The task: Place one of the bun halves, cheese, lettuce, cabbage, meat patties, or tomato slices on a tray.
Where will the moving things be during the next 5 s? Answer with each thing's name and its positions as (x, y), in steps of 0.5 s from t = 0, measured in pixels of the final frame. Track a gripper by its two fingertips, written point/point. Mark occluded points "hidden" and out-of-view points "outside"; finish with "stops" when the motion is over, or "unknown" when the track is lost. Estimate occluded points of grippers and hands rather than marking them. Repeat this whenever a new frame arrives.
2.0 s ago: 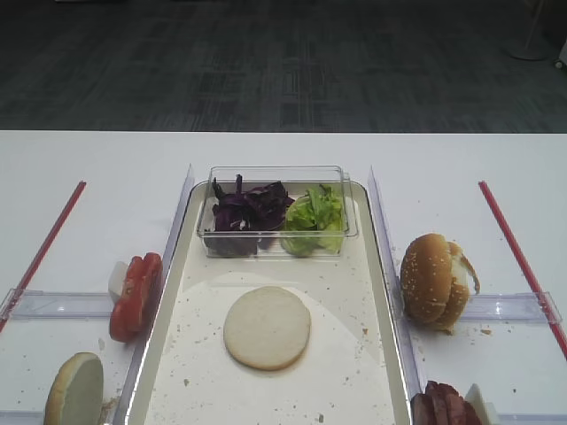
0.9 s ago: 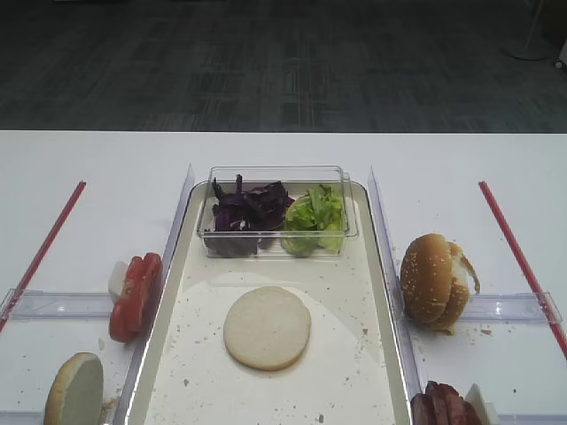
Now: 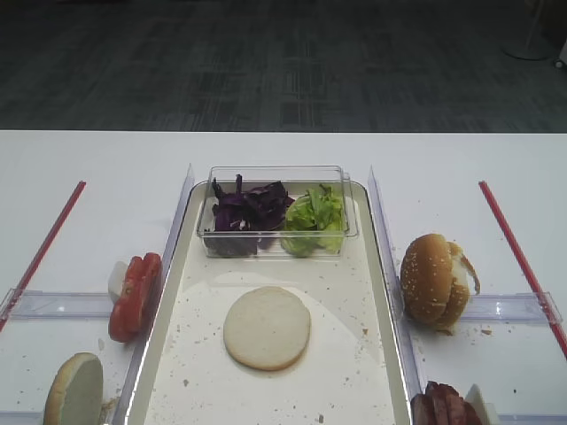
green lettuce leaf: (325, 211) (325, 211) (325, 211) (325, 211) (325, 211) (325, 211) (325, 211) (325, 211) (325, 214) (325, 215) (323, 196)
black robot gripper: outside (511, 244)/(565, 246) (488, 220)/(550, 222) (465, 196)/(535, 198) (389, 199)/(458, 193) (302, 212)/(366, 198) (296, 210)/(346, 197) (294, 213)/(330, 203) (309, 220)/(321, 216) (314, 221)/(319, 218) (314, 178)/(320, 175)

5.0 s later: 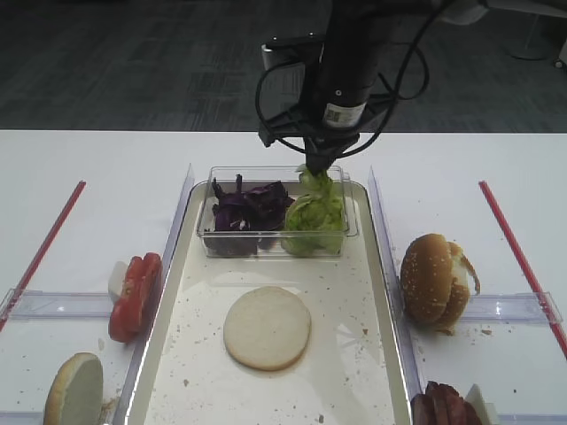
green lettuce leaf: (322, 195) (332, 201) (357, 258) (302, 273) (277, 331) (273, 340) (270, 336) (268, 330) stops
black robot gripper: (314, 174)/(320, 172) (324, 182)/(331, 179) (350, 243)/(356, 239) (294, 262)/(301, 259) (264, 318)/(271, 314) (259, 323)/(266, 320) (250, 327)/(270, 314) (227, 332)/(290, 289) (205, 286)/(276, 244) (263, 223)/(335, 195) (413, 153)/(485, 147)

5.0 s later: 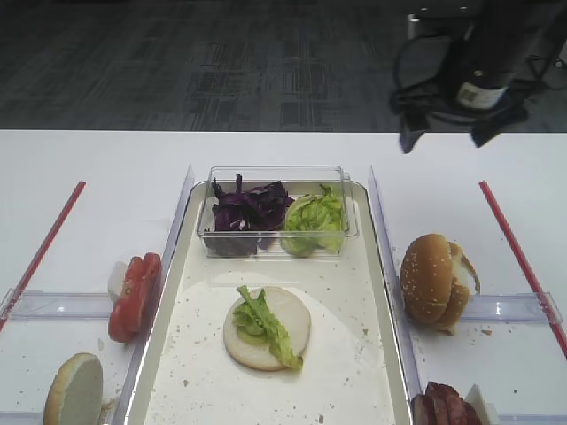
black robot gripper: (407, 153)/(478, 147) (480, 151)/(558, 152) (494, 215)/(565, 218) (553, 335)/(565, 339) outside outside outside outside outside outside outside

